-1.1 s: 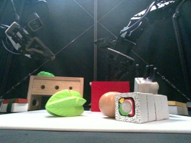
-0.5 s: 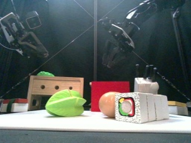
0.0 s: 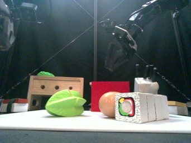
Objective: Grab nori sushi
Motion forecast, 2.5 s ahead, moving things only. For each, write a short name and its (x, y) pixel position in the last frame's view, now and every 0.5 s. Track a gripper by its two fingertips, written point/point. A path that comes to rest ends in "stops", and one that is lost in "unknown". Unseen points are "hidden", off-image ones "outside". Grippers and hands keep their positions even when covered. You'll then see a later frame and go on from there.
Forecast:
robot's left gripper: (8, 48)/(2, 37) outside outside outside outside outside
robot's right gripper: (108, 62)/(114, 65) (110, 67)/(116, 70) (110, 69)/(116, 72) (110, 72)/(116, 74) (110, 73)/(116, 75) (110, 75)/(116, 77)

